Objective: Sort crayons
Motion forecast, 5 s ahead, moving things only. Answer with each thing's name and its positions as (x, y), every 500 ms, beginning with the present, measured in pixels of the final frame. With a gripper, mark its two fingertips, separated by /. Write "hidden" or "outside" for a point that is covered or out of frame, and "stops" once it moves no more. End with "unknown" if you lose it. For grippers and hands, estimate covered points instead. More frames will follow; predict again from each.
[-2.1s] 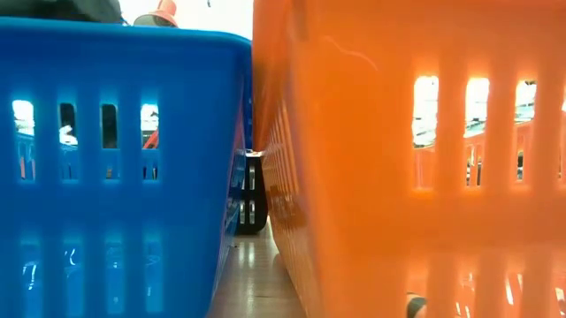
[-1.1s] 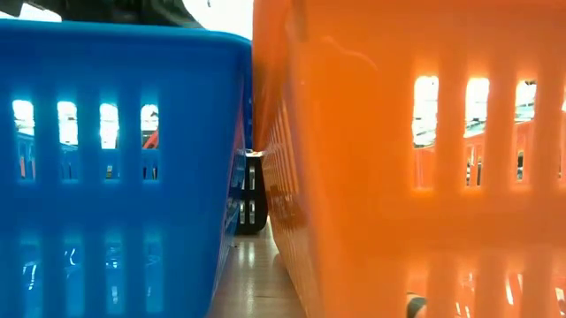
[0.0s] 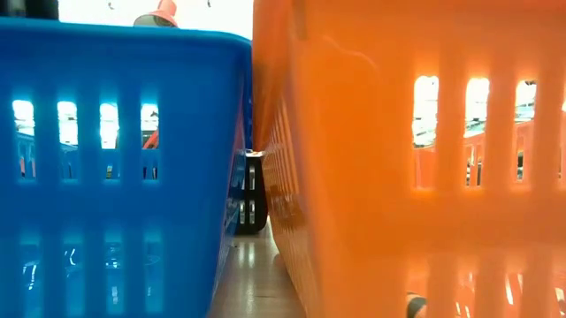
pink crayon: hidden hidden hidden (81, 133) hidden hidden (7, 254) stops
left gripper: (18, 71)/(44, 71) (40, 96)/(63, 94) (62, 122)/(82, 118) (63, 146)/(91, 143) (44, 161)/(90, 161) (28, 163)/(109, 162) (4, 155)/(121, 150) (4, 132)/(92, 128) (4, 110)/(63, 106) outside outside

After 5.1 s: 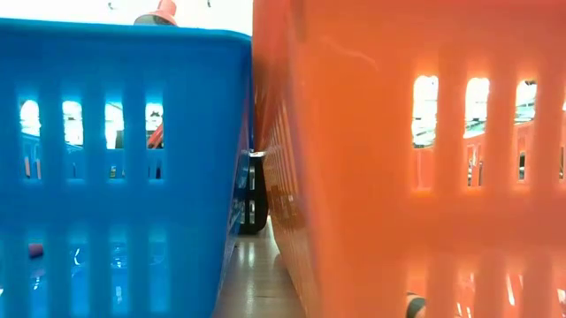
left gripper: outside outside outside outside (9, 163)/(49, 163) (56, 159)/(104, 158) (115, 155)/(172, 150) (137, 168)/(195, 163) (141, 190)/(195, 190) (135, 190)/(187, 190) (129, 190)/(178, 190)

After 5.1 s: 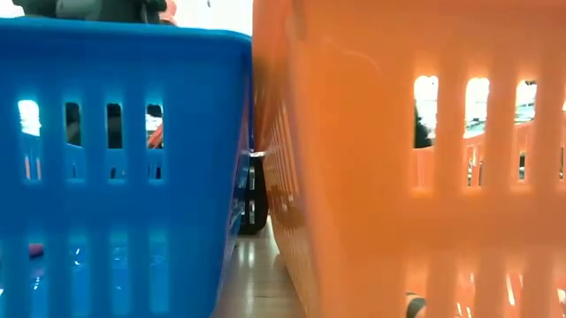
left gripper: (128, 190)/(177, 190) (148, 197)/(192, 197) (168, 203)/(208, 203) (170, 205)/(204, 205) (172, 207)/(200, 207) (175, 208)/(196, 208) (177, 208)/(195, 208) (177, 208)/(195, 208) (177, 208)/(195, 208) (177, 164)/(195, 164) (177, 110)/(195, 110)

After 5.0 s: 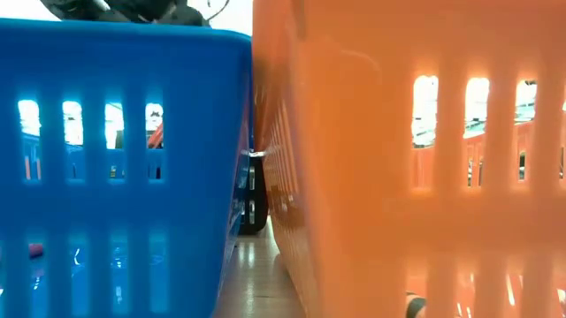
left gripper: (177, 110)/(195, 110) (183, 97)/(201, 97) (190, 84)/(208, 84) (183, 90)/(200, 90) (175, 96)/(193, 96) (168, 102)/(186, 102) (112, 97)/(131, 97) (55, 92)/(76, 92) (18, 88)/(40, 88) outside outside
right gripper: outside outside outside outside outside outside outside outside (420, 85)/(449, 84) (420, 88)/(479, 85) outside

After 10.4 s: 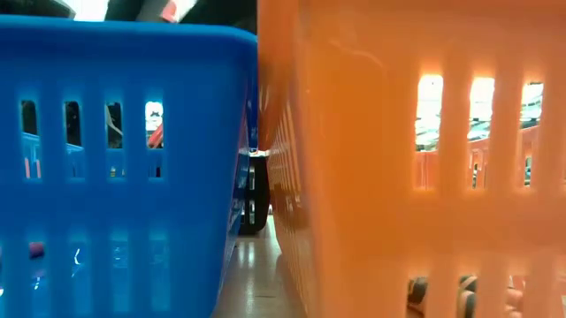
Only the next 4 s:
pink crayon: hidden (70, 261) (37, 261) stops
right gripper: (97, 71)/(141, 75) (124, 57)/(265, 57) outside outside outside outside outside outside outside

